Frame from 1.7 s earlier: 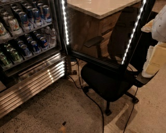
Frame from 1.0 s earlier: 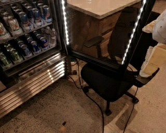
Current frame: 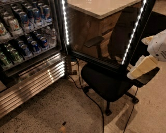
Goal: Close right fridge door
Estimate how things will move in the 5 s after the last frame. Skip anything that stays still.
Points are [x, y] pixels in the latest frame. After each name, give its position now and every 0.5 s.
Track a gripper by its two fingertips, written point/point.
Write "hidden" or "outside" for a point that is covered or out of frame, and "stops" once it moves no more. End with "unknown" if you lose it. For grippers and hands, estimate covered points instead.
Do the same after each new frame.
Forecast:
robot gripper: [142, 40]/[129, 77] [142, 40]/[129, 77] [145, 45]/[130, 79] [150, 53]/[131, 82] [154, 61]/[132, 85] [153, 59]/[131, 81] [152, 56]/[131, 77] [145, 57]/[131, 68] [143, 55]/[137, 60] [143, 53]/[142, 56] [142, 53]/[141, 56]

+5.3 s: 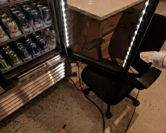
robot gripper: [141, 53]/[140, 55] [141, 52]/[141, 54] [142, 50]/[141, 53] [142, 48]/[141, 51] [141, 48]/[140, 50] [139, 49]/[138, 51] [138, 49]/[136, 51] [137, 49]/[135, 52] [137, 49]/[134, 52] [135, 49]/[133, 53] [132, 53]/[130, 57]

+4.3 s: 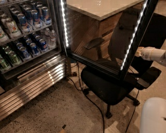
glass fridge door with steel frame: [105, 33] [104, 34] [103, 35] [105, 36] [111, 37] [117, 38] [108, 41] [92, 42] [79, 40] [83, 41] [87, 42]
robot gripper: [136, 48]/[134, 52] [133, 52]/[131, 55] [130, 55]/[128, 59] [126, 58]/[124, 61] [122, 59]/[120, 62] [118, 59]/[117, 62] [115, 59]/[115, 62] [115, 59]/[114, 62] [111, 59]/[110, 62] [106, 60]/[106, 62] [102, 60]/[101, 62]

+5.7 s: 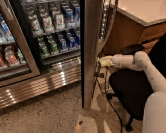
glass fridge door with steel frame: [94, 43] [82, 32] [84, 33] [87, 35] [100, 34] [112, 33] stops
robot gripper: [100, 59]/[99, 61] [98, 58]/[97, 60] [95, 57]/[95, 59] [91, 54]/[90, 56] [88, 53]/[87, 55] [86, 54]/[86, 56] [86, 54]/[86, 56] [86, 54]/[85, 56] [85, 53]/[85, 55] stops

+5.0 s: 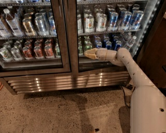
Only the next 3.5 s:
glass fridge door with steel frame: [111, 33] [111, 33] [112, 35] [112, 35] [112, 35] [113, 37] stops
robot gripper: [85, 52]/[84, 54] [85, 54]/[84, 55] [85, 54]/[84, 55] [86, 54]/[86, 55] [90, 53]/[90, 55] [89, 57]/[88, 58] [94, 56]/[93, 58] [99, 56]/[98, 58]

